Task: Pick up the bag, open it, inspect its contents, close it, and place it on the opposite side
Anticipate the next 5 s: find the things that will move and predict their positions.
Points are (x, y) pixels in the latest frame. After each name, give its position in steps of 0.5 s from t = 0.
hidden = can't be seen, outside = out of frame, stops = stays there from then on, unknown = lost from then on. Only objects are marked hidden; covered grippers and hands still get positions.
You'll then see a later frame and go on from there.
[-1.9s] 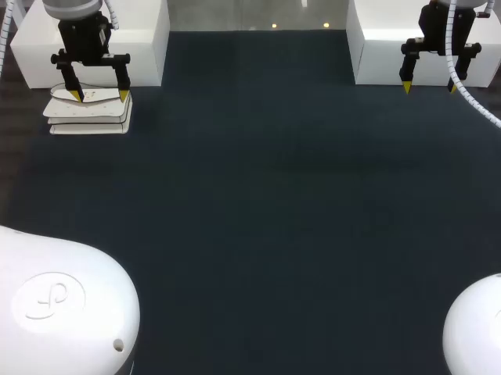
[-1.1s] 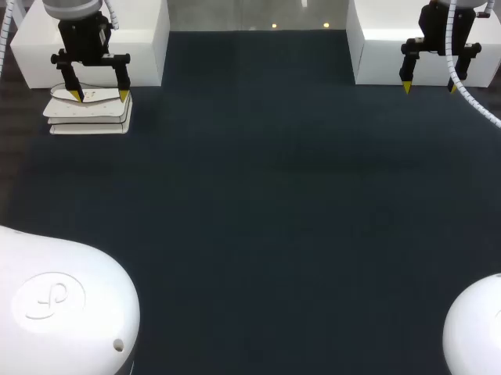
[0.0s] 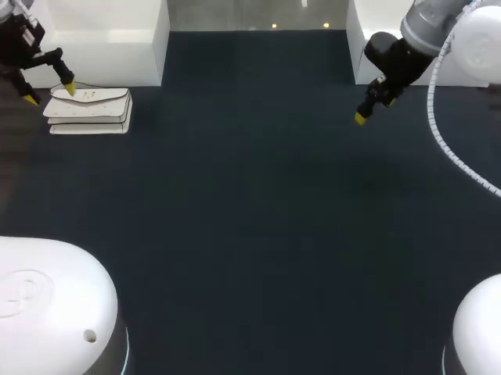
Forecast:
white handbag: (88, 110) (88, 110) (88, 110) (88, 110) (88, 110) (88, 110) (88, 110) (90, 110) (100, 113) (122, 119) (147, 126)
robot's left gripper: (53, 93) (40, 95) (40, 92) (34, 86) (35, 84) (33, 89) (41, 99) (48, 103) (56, 107) (84, 115) (91, 116)
robot's right gripper: (375, 109) (364, 125) (347, 121) (337, 134) (331, 133) stops

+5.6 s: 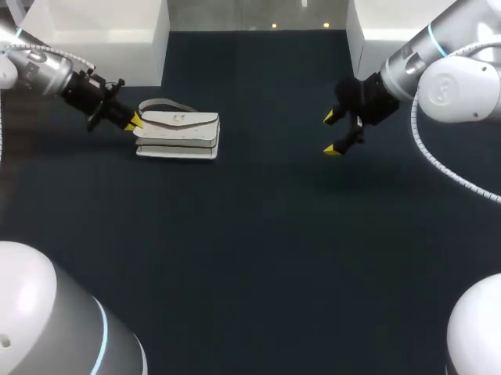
white handbag: (177, 134) (200, 143) (206, 146) (206, 146) (217, 148) (236, 150) (253, 152) (260, 151) stops
robot's left gripper: (135, 125) (159, 137) (161, 142) (159, 140) (169, 141) (194, 147) (214, 144) (221, 143) (210, 132) (192, 114) (185, 99)
robot's right gripper: (331, 134) (331, 134) (331, 134) (331, 134) (331, 134) (331, 134) (331, 134) (331, 134) (330, 130) (319, 122) (307, 126)

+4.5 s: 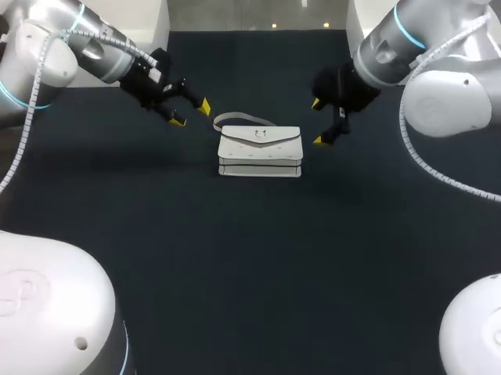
robot's left gripper: (192, 114) (185, 99) (189, 94) (198, 91) (200, 89) (214, 91) (218, 101) (219, 105) (222, 108) (232, 115) (237, 128)
robot's right gripper: (319, 122) (307, 126) (309, 131) (295, 132) (289, 147) (288, 154) (287, 152) (285, 153) stops

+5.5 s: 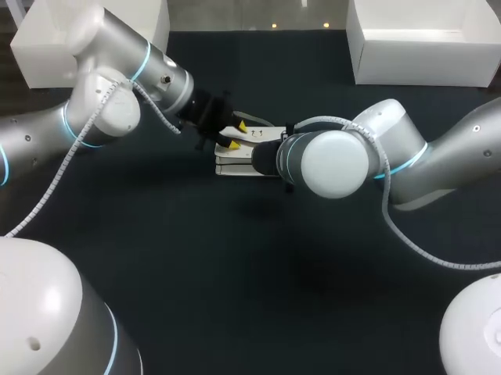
white handbag: (257, 150) (257, 150) (256, 148) (256, 145) (257, 145) (257, 146) (257, 145) (257, 143) (257, 142) (257, 141) (255, 131)
robot's left gripper: (239, 136) (239, 136) (241, 131) (239, 112) (238, 109) (242, 116) (247, 118) (247, 118) (248, 116) (248, 116) (246, 103)
robot's right gripper: (282, 154) (282, 154) (282, 154) (281, 153) (281, 154) (281, 154) (281, 154) (281, 154) (281, 154) (282, 154) (281, 142)

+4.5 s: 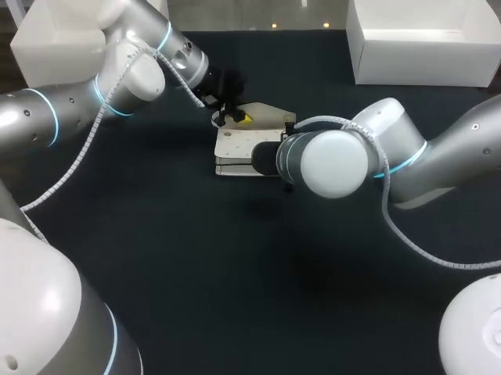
white handbag: (257, 141) (255, 131) (253, 122) (252, 117) (252, 114) (253, 112) (253, 111) stops
robot's left gripper: (248, 116) (246, 103) (244, 86) (242, 79) (242, 81) (240, 76) (240, 76) (239, 72) (241, 74) stops
robot's right gripper: (282, 154) (281, 142) (284, 123) (284, 108) (282, 100) (277, 92) (274, 95) (272, 107) (275, 112) (274, 117) (275, 119)

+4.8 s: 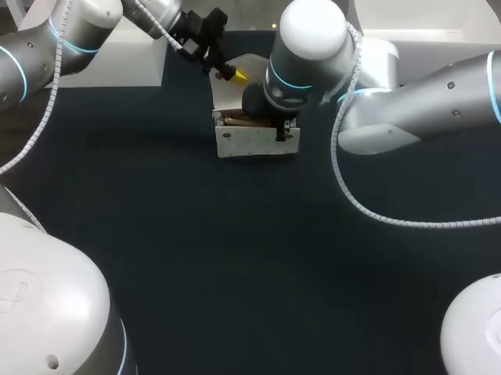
white handbag: (255, 109) (256, 109) (256, 109) (256, 109) (256, 109) (254, 112) (254, 115) (255, 109) (254, 123) (253, 129) (252, 129)
robot's left gripper: (241, 75) (242, 75) (244, 76) (244, 76) (244, 76) (244, 76) (244, 77) (245, 74) (244, 93) (243, 101) (244, 100)
robot's right gripper: (275, 119) (274, 120) (274, 120) (274, 120) (273, 119) (271, 108) (276, 95) (278, 107) (278, 121) (277, 135) (274, 136)

